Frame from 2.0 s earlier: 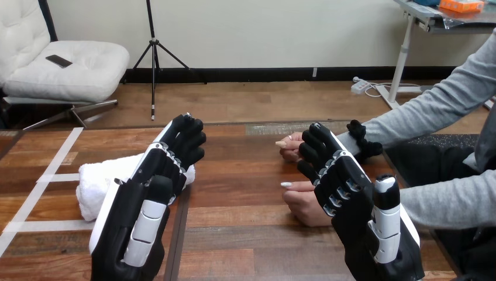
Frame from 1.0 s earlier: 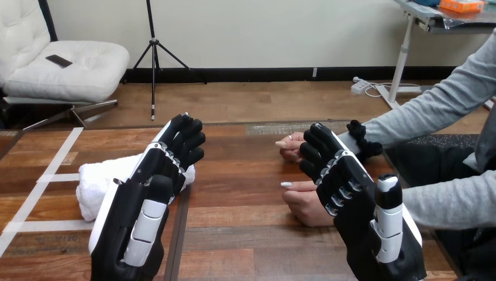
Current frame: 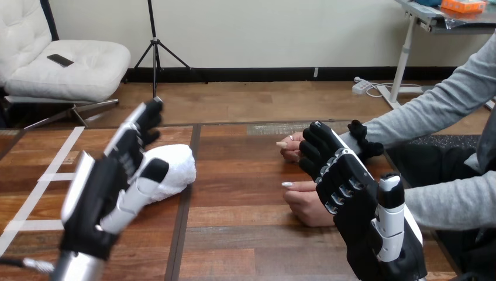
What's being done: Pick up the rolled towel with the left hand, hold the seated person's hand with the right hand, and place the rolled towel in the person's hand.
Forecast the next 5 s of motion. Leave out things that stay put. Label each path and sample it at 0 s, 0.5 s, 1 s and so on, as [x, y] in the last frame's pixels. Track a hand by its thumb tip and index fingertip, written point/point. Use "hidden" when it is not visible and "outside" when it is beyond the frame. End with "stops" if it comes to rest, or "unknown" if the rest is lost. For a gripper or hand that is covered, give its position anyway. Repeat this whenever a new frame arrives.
left robot hand: [163, 162]/[159, 100] [167, 147]/[150, 85] [174, 144]/[145, 80] [176, 144]/[144, 82] [177, 144]/[144, 84] [176, 147]/[144, 89] [173, 155]/[145, 97] [172, 162]/[146, 103] [169, 166]/[143, 106] [166, 173]/[141, 111] [169, 180]/[143, 117]
right robot hand: [391, 176]/[316, 123] [394, 175]/[319, 122] [397, 173]/[321, 120] [397, 171]/[321, 119] [398, 170]/[320, 118] [399, 168]/[321, 117] [400, 167]/[322, 117] stops

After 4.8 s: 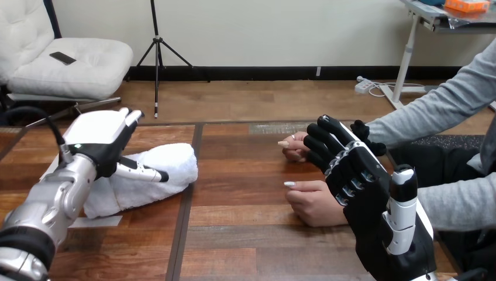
rolled white towel: [137, 182] [137, 182] [137, 182] [137, 182] [137, 182] [137, 182] [137, 182] [138, 183] [141, 187] [145, 190] [149, 191]
left robot hand: [167, 177]/[143, 113] [171, 184]/[143, 123] [175, 191]/[150, 133] [180, 197]/[156, 144] [181, 197]/[156, 144] [180, 198]/[155, 144] [174, 203]/[151, 148] [167, 207]/[148, 153] [160, 207]/[149, 155] [157, 207]/[152, 156] [162, 207]/[157, 157]
right robot hand: [404, 167]/[322, 117] [404, 167]/[322, 117] [404, 167]/[322, 117] [405, 166]/[322, 116] [405, 166]/[322, 116] [405, 166]/[322, 116] [405, 166]/[322, 115] [407, 165]/[322, 114] [412, 165]/[325, 112] stops

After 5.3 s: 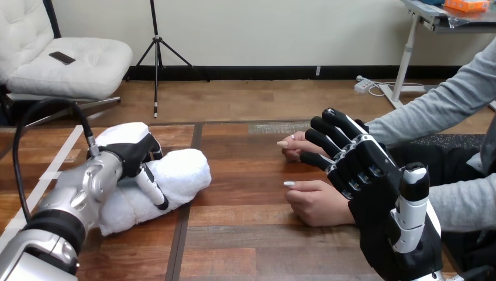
rolled white towel: [153, 191] [152, 190] [153, 187] [158, 183] [162, 177] [166, 171] [170, 171] [175, 179] [177, 182] [177, 179] [177, 177]
left robot hand: [165, 207]/[160, 158] [164, 207]/[159, 158] [167, 203]/[160, 154] [172, 198]/[164, 149] [179, 190]/[166, 142] [186, 182]/[167, 136] [192, 181]/[169, 134] [198, 190]/[170, 140] [202, 192]/[167, 143] [202, 190]/[162, 140] [202, 188]/[157, 138]
right robot hand: [415, 165]/[326, 110] [415, 165]/[327, 110] [415, 165]/[327, 110] [416, 165]/[329, 109] [407, 165]/[327, 112] [397, 165]/[325, 114] [380, 170]/[321, 118] [359, 178]/[314, 123] [351, 179]/[311, 125] [346, 180]/[313, 127] [341, 182]/[316, 128]

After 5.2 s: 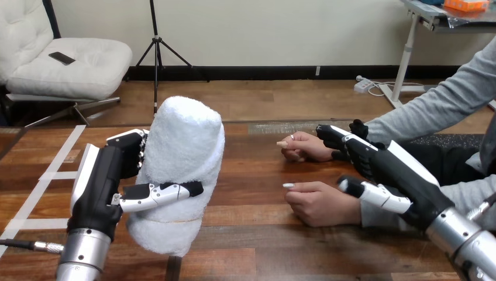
rolled white towel: [177, 175] [174, 176] [176, 176] [176, 177] [174, 178] [170, 179] [168, 179] [169, 182] [169, 186] stops
left robot hand: [202, 187]/[155, 137] [200, 187]/[152, 138] [202, 187]/[154, 138] [201, 188]/[153, 139] [199, 189]/[152, 140] [196, 189]/[149, 140] [194, 190]/[148, 140] [195, 193]/[149, 142] [195, 197]/[150, 146] stops
right robot hand: [339, 182]/[317, 128] [327, 196]/[315, 129] [322, 199]/[313, 133] [324, 203]/[316, 141] [327, 208]/[321, 149] [332, 209]/[326, 149] [335, 217]/[329, 156] [340, 229]/[330, 168] [341, 233]/[331, 174] [343, 234]/[332, 177] [347, 236]/[336, 180]
human hand, with silver nails on the right: [283, 186]/[288, 198] [281, 187]/[288, 199] [277, 188]/[285, 200] [276, 189]/[284, 201] [275, 190]/[283, 201] [277, 190]/[284, 201] [276, 190]/[284, 201] [277, 190]/[285, 201] [277, 190]/[285, 201] [274, 192]/[283, 202] [273, 193]/[281, 203]

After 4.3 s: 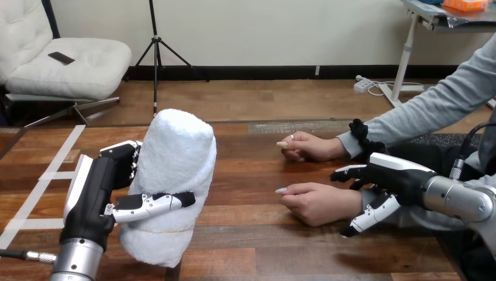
right robot hand: [341, 234]/[330, 176] [345, 235]/[334, 179] [350, 237]/[338, 181] [352, 235]/[342, 178] [350, 228]/[343, 167] [349, 224]/[344, 160] [350, 223]/[343, 158] [350, 222]/[343, 158] [346, 214]/[342, 157] [342, 205]/[342, 156] [340, 198]/[342, 156]
human hand, with silver nails on the right: [275, 191]/[284, 202] [273, 192]/[282, 203] [272, 194]/[280, 204] [270, 189]/[278, 199] [267, 176]/[276, 185] [266, 168]/[275, 178] [266, 166]/[274, 176] [265, 166]/[273, 176] [265, 164]/[272, 174] [265, 160]/[273, 172] [266, 157]/[272, 170]

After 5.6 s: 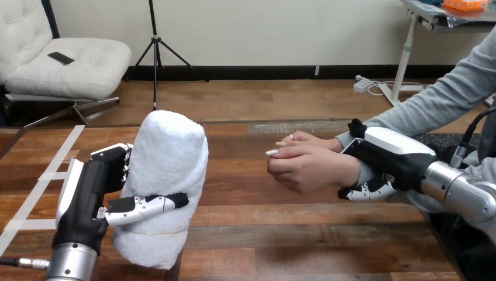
rolled white towel: [161, 189] [161, 189] [164, 187] [170, 183] [183, 181] [203, 177] [219, 167] [231, 155] [240, 145] [248, 137] [253, 132]
left robot hand: [188, 199]/[140, 149] [188, 199]/[140, 149] [190, 198]/[142, 148] [195, 194]/[145, 146] [206, 191]/[157, 145] [225, 186]/[178, 141] [240, 176]/[195, 132] [251, 164]/[207, 122] [260, 154]/[216, 112] [268, 145]/[223, 104] [273, 140]/[229, 100]
right robot hand: [339, 194]/[341, 154] [339, 194]/[341, 153] [339, 193]/[341, 153] [338, 192]/[340, 152] [337, 191]/[340, 152] [336, 192]/[339, 152] [334, 193]/[338, 153] [332, 193]/[338, 154] [329, 192]/[337, 154] [326, 190]/[336, 152] [325, 188]/[335, 151]
human hand, with silver nails on the right: [267, 153]/[271, 166] [267, 150]/[269, 164] [266, 149]/[266, 163] [265, 150]/[259, 163] [264, 149]/[254, 169] [262, 150]/[253, 178] [261, 153]/[252, 182] [261, 154]/[249, 185] [263, 153]/[246, 186] [267, 151]/[241, 180] [270, 150]/[237, 177]

